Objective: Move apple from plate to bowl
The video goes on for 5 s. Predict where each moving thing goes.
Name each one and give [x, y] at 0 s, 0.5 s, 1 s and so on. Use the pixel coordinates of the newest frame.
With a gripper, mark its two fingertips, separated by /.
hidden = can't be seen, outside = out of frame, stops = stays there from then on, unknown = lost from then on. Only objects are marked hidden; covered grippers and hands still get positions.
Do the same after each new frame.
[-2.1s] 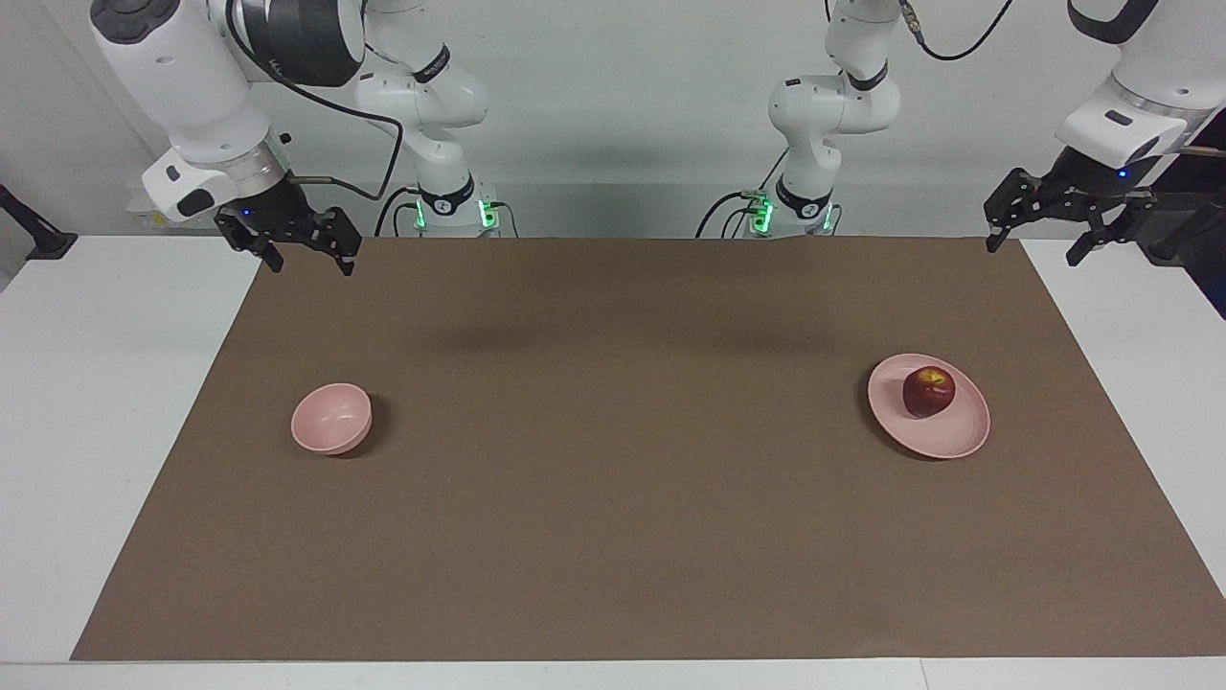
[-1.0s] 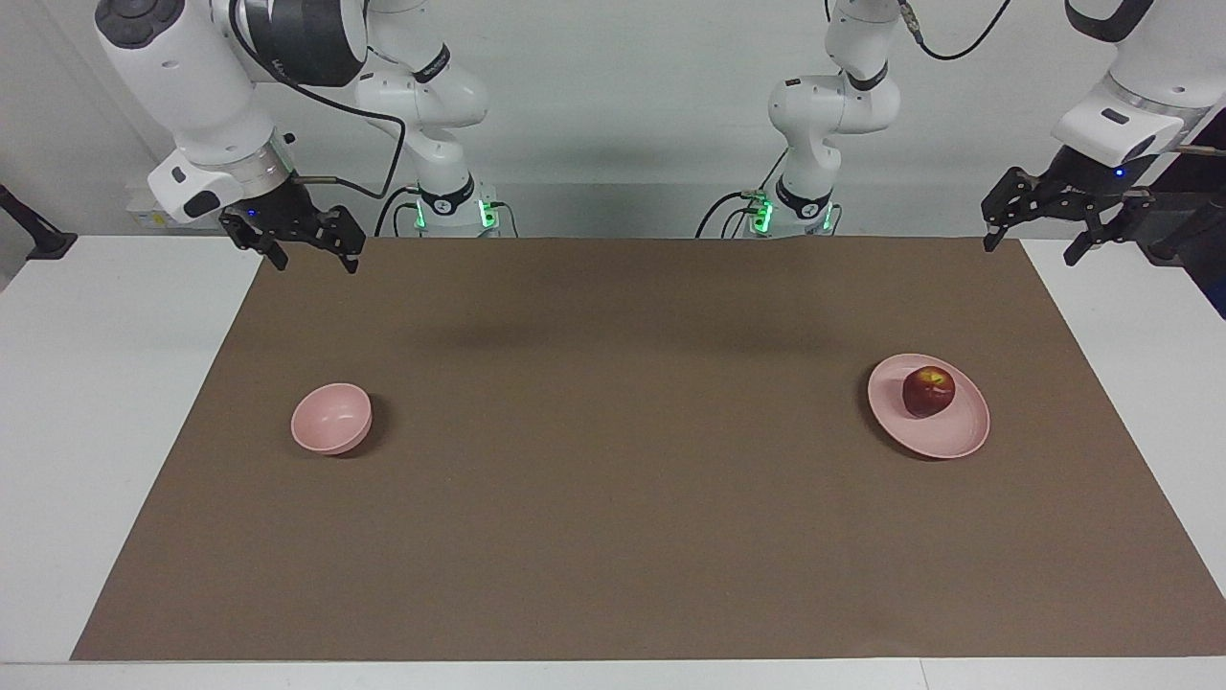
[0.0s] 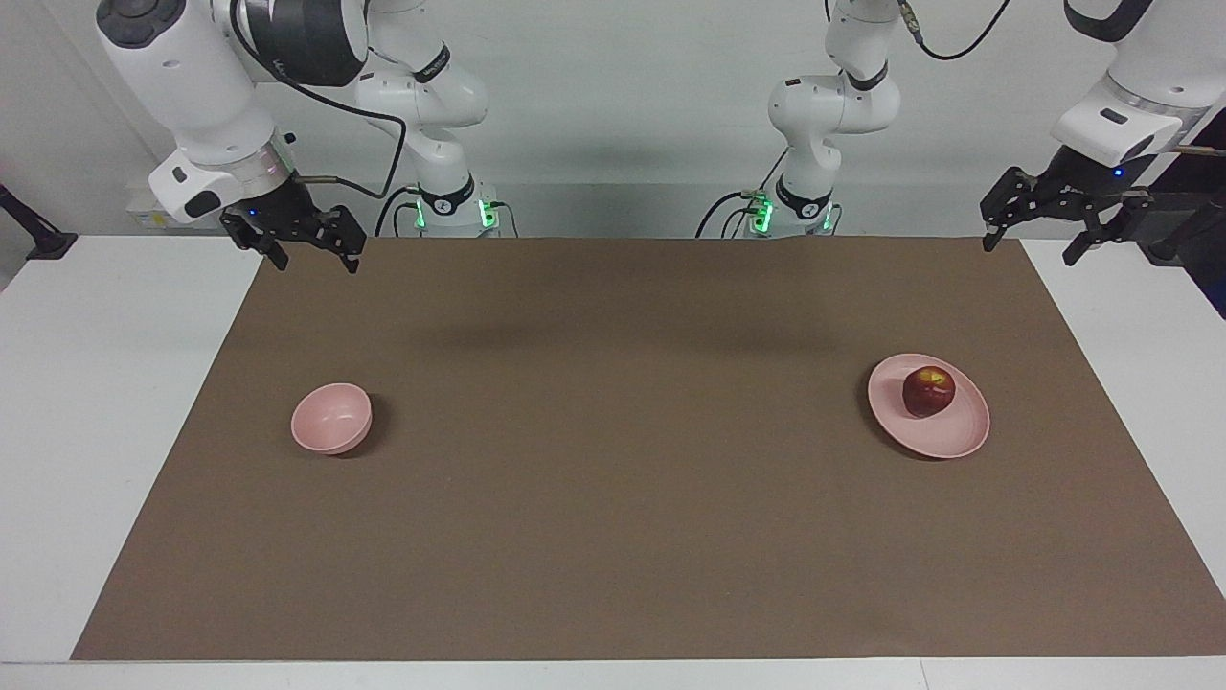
red apple: [929, 391] [929, 391] [929, 391] [929, 391] [929, 391] [929, 391] [929, 391] [929, 391] [932, 394] [907, 393] [833, 382]
robot's left gripper: [992, 246]/[1067, 258] [991, 246]/[1066, 258] [985, 264]/[1058, 275] [953, 315]/[1019, 329] [941, 358]/[1002, 369] [920, 384]/[976, 393] [909, 390]/[961, 396] [910, 392]/[950, 397] [911, 393]/[952, 398] [898, 391]/[940, 399] [811, 384]/[851, 394]

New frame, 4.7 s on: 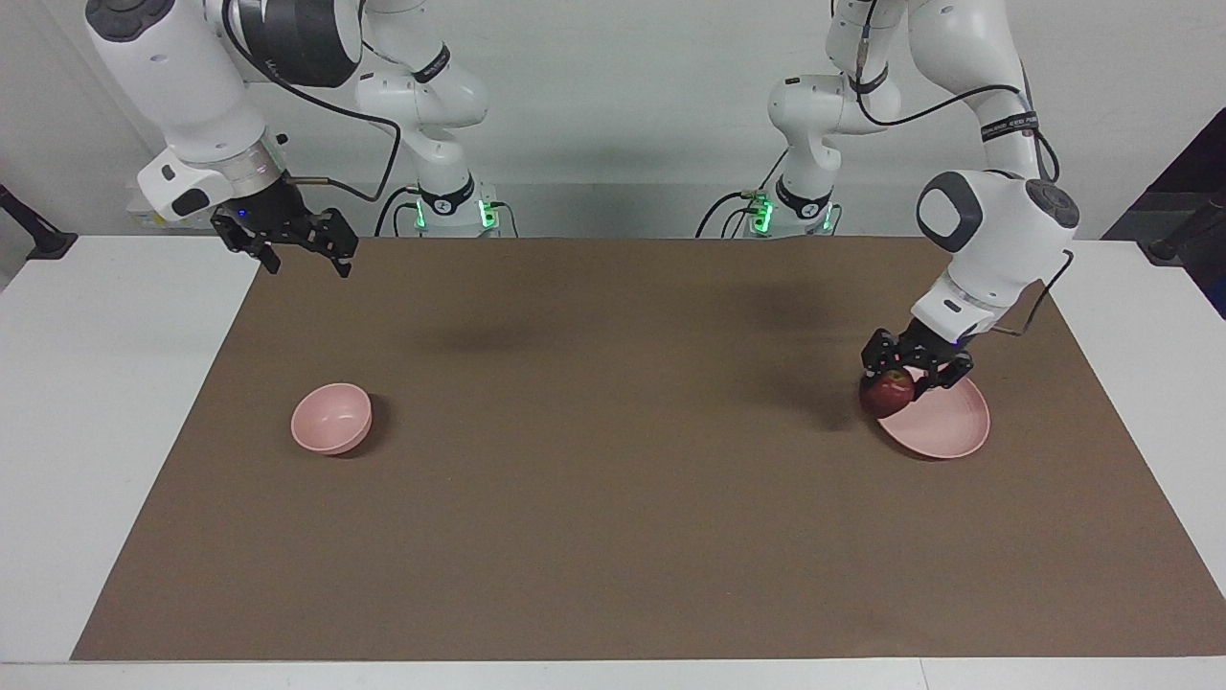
red apple: [887, 391] [792, 376] [701, 360] [642, 342] [626, 337] [627, 337] [629, 337] [632, 337] [626, 342] [594, 360] [537, 393]
robot's left gripper: [868, 388]/[910, 398] [765, 375]/[803, 387] [682, 351]/[716, 366] [627, 333]/[657, 351] [614, 328]/[644, 345] [614, 328]/[644, 345] [617, 330]/[647, 347] [618, 331]/[647, 347] [617, 330]/[648, 347] [624, 327]/[666, 349] [723, 354]/[774, 369]
robot's right gripper: [278, 267]/[343, 271] [323, 273]/[376, 285] [409, 313]/[441, 335] [497, 340]/[514, 375] [562, 341]/[567, 383] [601, 327]/[607, 369] [627, 324]/[632, 366] [635, 327]/[639, 362] [635, 328]/[639, 363] [601, 350]/[602, 384] [532, 395]/[535, 422]

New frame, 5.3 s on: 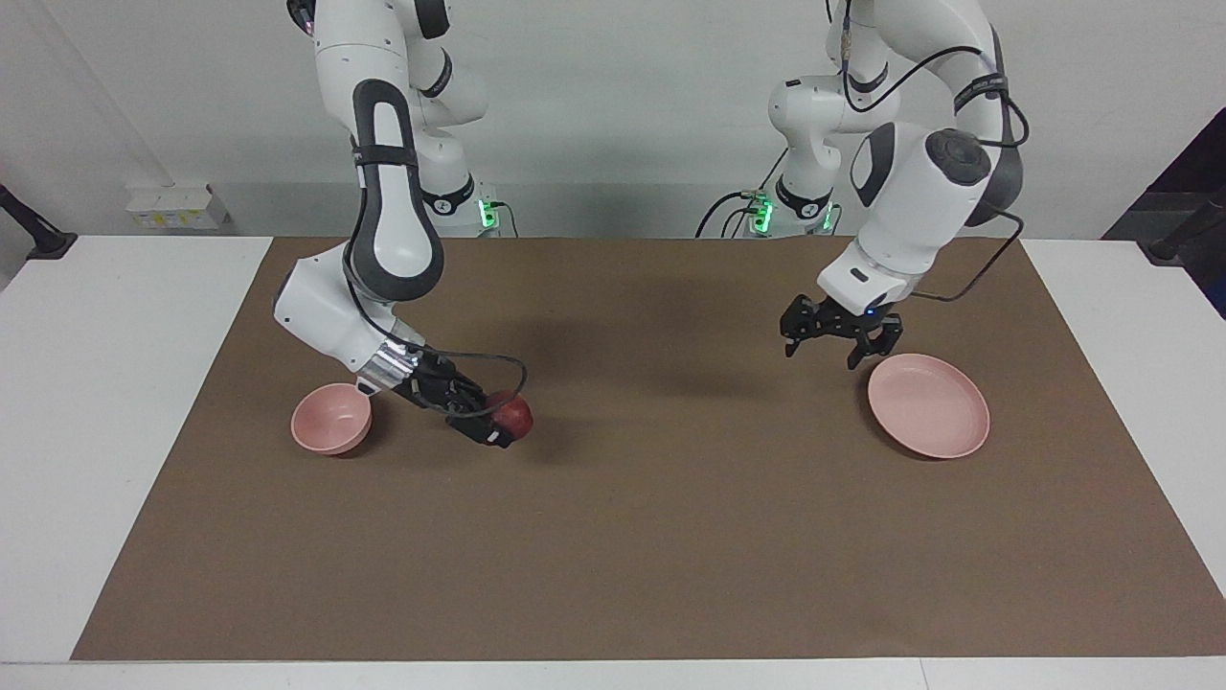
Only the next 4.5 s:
red apple: [508, 418] [446, 424] [377, 411] [322, 395] [329, 416] stops
robot's left gripper: [789, 354]/[846, 365] [851, 317]/[916, 327] [889, 294]/[960, 301] [921, 275]/[992, 282] [949, 266]/[1023, 274] [950, 260]/[1022, 268] [952, 252]/[1024, 260] [950, 245]/[1021, 252] [953, 238]/[1025, 245] [955, 235]/[1026, 242]
robot's right gripper: [503, 418]/[511, 440] [438, 428]/[461, 444] [323, 421]/[358, 437] [302, 397]/[339, 411] [302, 411]/[346, 427] [273, 392]/[328, 403] [246, 329]/[310, 337] [260, 281]/[327, 286] stops

